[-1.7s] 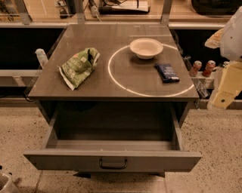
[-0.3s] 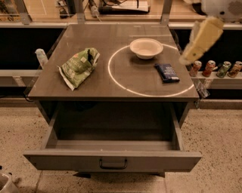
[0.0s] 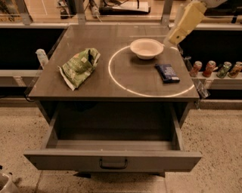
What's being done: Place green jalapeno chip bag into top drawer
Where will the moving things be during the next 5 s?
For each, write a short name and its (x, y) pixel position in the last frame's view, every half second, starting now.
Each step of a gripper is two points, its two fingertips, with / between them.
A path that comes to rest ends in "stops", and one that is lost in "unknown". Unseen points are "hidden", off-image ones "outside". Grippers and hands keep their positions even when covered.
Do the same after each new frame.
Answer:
robot gripper with yellow fingers: (167, 43)/(168, 0) (155, 46)/(153, 0) (132, 52)/(127, 6) (108, 61)/(101, 17) (95, 68)/(85, 29) (95, 69)/(87, 30) (95, 70)/(87, 33) (94, 71)/(86, 37) (91, 71)/(84, 43) (87, 69)/(83, 47) (87, 65)/(85, 47)

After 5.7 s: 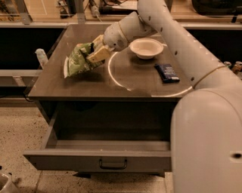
green jalapeno chip bag: (83, 60) (89, 54) (93, 58) (91, 82) (90, 92) (91, 97) (94, 105) (96, 113) (99, 121) (102, 123) (104, 126)
robot gripper with yellow fingers: (87, 59)/(87, 48) (95, 54)/(96, 43) (99, 60)/(103, 48) (97, 84)/(102, 73) (97, 94)/(102, 83) (98, 100)/(105, 91) (100, 111)/(107, 103) (102, 121)/(108, 112) (105, 127)/(111, 120) (107, 129)/(113, 123) (109, 130)/(114, 124)

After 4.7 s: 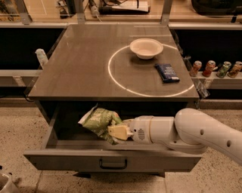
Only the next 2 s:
green jalapeno chip bag: (102, 124) (104, 127) (106, 130) (107, 131) (107, 132)
robot gripper with yellow fingers: (108, 130)/(113, 123) (109, 131)/(114, 125) (110, 132)/(115, 126) (111, 133)/(115, 127) (111, 134)/(116, 128)

